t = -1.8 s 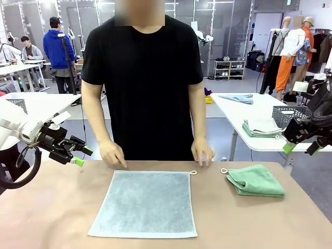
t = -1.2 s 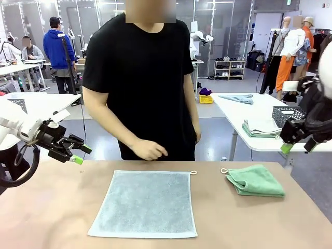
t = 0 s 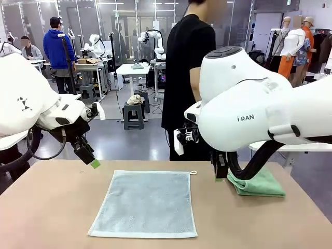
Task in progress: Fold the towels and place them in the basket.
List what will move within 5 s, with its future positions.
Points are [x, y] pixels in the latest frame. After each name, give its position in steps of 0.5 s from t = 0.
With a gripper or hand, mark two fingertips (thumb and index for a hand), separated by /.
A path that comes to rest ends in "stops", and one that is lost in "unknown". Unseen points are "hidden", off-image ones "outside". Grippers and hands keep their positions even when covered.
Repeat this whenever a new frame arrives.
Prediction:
blue-gray towel: hidden hidden hidden hidden hidden hidden [240, 97] [236, 104] [243, 103] [267, 93] [270, 96]
hand on the left: outside outside outside outside outside outside [252, 102]/[253, 107] [246, 108]/[245, 113] [257, 99]/[255, 105] [279, 81]/[278, 88] [265, 94]/[264, 100]
hand on the right: outside outside outside outside outside outside [242, 81]/[242, 85] outside outside [261, 70]/[263, 74] [257, 73]/[259, 77]
robot's left gripper: [97, 165]/[92, 152] [91, 169]/[92, 151] [97, 175]/[99, 157] [105, 180]/[109, 162] [105, 181]/[109, 162] [102, 194]/[108, 175] [101, 210]/[110, 189] [105, 219]/[113, 197] [100, 231]/[108, 208] [101, 230]/[109, 207] [94, 238]/[104, 214]
robot's right gripper: [216, 163]/[219, 180] [205, 174]/[208, 190] [199, 175]/[202, 191] [195, 178]/[198, 194] [195, 178]/[197, 194] [193, 189]/[195, 206] [195, 201]/[196, 220] [194, 206]/[192, 227] [193, 207]/[191, 229] [194, 210]/[193, 232] [194, 216]/[195, 241]

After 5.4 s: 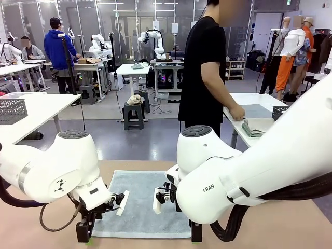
blue-gray towel: [250, 112] [245, 112] [246, 110] [247, 110] [247, 111] [247, 111] [248, 109] [247, 105] [249, 104] [250, 109] hidden
hand on the left: [243, 115]/[241, 120] [236, 111]/[231, 116] [255, 109]/[252, 114] [265, 111]/[262, 115] [265, 113]/[262, 117] [262, 112]/[258, 116] [250, 108]/[247, 113] [242, 109]/[240, 115] [242, 111]/[239, 116] [242, 111]/[239, 116] outside
hand on the right: outside outside [246, 91]/[248, 95] [246, 91]/[248, 95] outside outside [238, 97]/[242, 98] [238, 91]/[247, 91] [244, 92]/[252, 92] [248, 103]/[256, 104] [249, 104]/[255, 106]
robot's left gripper: [89, 245]/[100, 220] [88, 245]/[99, 221] [88, 245]/[99, 221] [89, 244]/[99, 223] [90, 243]/[99, 223] [93, 239]/[98, 228] [95, 233]/[96, 232] [96, 231]/[96, 231] [96, 231]/[96, 230] [95, 230]/[95, 229] [83, 214]/[83, 213]
robot's right gripper: [194, 218]/[195, 244] [193, 223]/[194, 248] [193, 225]/outside [192, 227]/[194, 248] [192, 226]/[193, 247] [191, 231]/[191, 239] [191, 234]/[191, 235] [191, 234]/[191, 234] [191, 234]/[191, 234] [191, 232]/[191, 233] [188, 216]/[188, 216]

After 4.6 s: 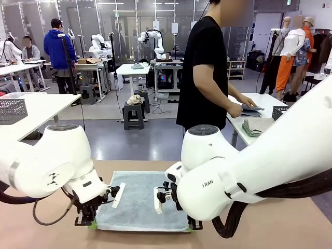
light blue towel with loop: [146, 202] [141, 200] [137, 199] [135, 201] [135, 200] [135, 198] [136, 199] [137, 199] [138, 198] stops
blue-gray towel: [251, 110] hidden hidden hidden hidden hidden hidden hidden hidden [262, 120] [263, 125]
hand on the left: [242, 111]/[239, 116] outside outside outside outside outside outside outside outside [273, 125]/[271, 130] [269, 127]/[269, 133]
hand on the right: [249, 105]/[257, 106] [249, 104]/[255, 106] [249, 103]/[254, 105] outside outside outside outside outside outside [276, 123]/[282, 128] outside
robot's left gripper: [93, 228]/[94, 227] [81, 210]/[82, 209] [72, 193]/[72, 192] [72, 190]/[72, 189] [76, 179]/[77, 178] [92, 165]/[93, 165] [103, 167]/[104, 166] [112, 164]/[113, 164] [116, 165]/[116, 165] [116, 164]/[116, 164] [113, 166]/[119, 162]
robot's right gripper: [191, 230]/[191, 231] [187, 212]/[188, 212] [185, 196]/[185, 197] [184, 195]/[184, 196] [183, 191]/[183, 191] [179, 187]/[179, 187] [182, 183]/[182, 183] [182, 182]/[182, 182] [180, 183]/[180, 183] [181, 181]/[181, 181] [181, 177]/[180, 184]

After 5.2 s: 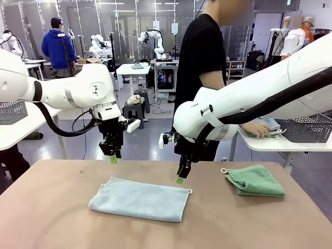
dark gray plastic basket: [302, 124] [302, 124] hidden hidden hidden hidden hidden [259, 105] stops
hand on the left: [268, 129]/[268, 136] outside outside outside outside outside outside outside outside [265, 121]/[267, 126] [262, 118]/[265, 123]
hand on the right: outside outside outside outside outside [260, 96]/[265, 99] [250, 94]/[251, 99] [243, 93]/[240, 98] [245, 92]/[241, 97] [248, 91]/[243, 97] [248, 91]/[243, 97]
robot's left gripper: [113, 163]/[120, 156] [98, 164]/[109, 155] [67, 182]/[82, 168] [66, 188]/[81, 173] [66, 178]/[80, 166] [69, 168]/[82, 158] [75, 164]/[86, 154] [82, 158]/[89, 149] stops
robot's right gripper: [180, 172]/[179, 182] [181, 171]/[179, 184] [183, 186]/[178, 201] [181, 179]/[171, 190] [177, 177]/[160, 174] [180, 179]/[163, 171] [188, 185]/[171, 175] [195, 191]/[178, 180] [194, 192]/[178, 182] [193, 199]/[177, 189] [191, 199]/[175, 191]

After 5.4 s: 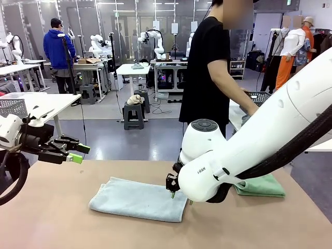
light blue towel with loop: [141, 200] [141, 200] [141, 200] [144, 200] [146, 200] [154, 200] [163, 199] [156, 200] [149, 200] [144, 201] [142, 200]
blue-gray towel: [255, 121] [262, 108] [276, 83] hidden hidden hidden [258, 101] hidden hidden hidden hidden
stack of green and gray towels: hidden [260, 113] [271, 90] hidden hidden hidden [257, 106] hidden hidden hidden hidden
hand on the left: [260, 115]/[263, 120] [269, 100]/[270, 105] [282, 77]/[278, 85] [276, 86]/[273, 93] [269, 96]/[269, 101] [264, 102]/[265, 107] [267, 100]/[266, 106] [243, 112]/[240, 118] outside outside outside
robot's right gripper: [191, 203]/[174, 196] [188, 206]/[172, 200] [182, 204]/[178, 202] [180, 202]/[179, 202] [180, 201]/[179, 200] [196, 195]/[195, 195] [203, 188]/[202, 188] [186, 183]/[185, 183] [155, 180]/[154, 181] [138, 185]/[137, 185] [133, 183]/[132, 183]

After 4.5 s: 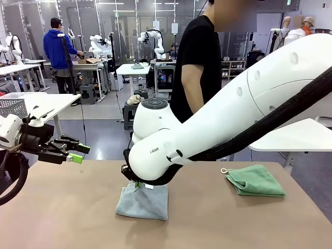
hand on the left: outside outside outside outside outside [134, 137]/[132, 142] [142, 139]/[140, 143] [152, 140]/[151, 144] [162, 139]/[160, 144] [165, 137]/[163, 142] [165, 137]/[162, 142]
robot's right gripper: [138, 185]/[137, 185] [133, 183]/[132, 183] [131, 186]/[124, 184] [134, 184]/[123, 181] [172, 194]/[159, 192] [169, 189]/[157, 184] [169, 189]/[156, 185] [169, 189]/[156, 185] [169, 190]/[156, 186] [171, 192]/[154, 185] [171, 195]/[155, 189]

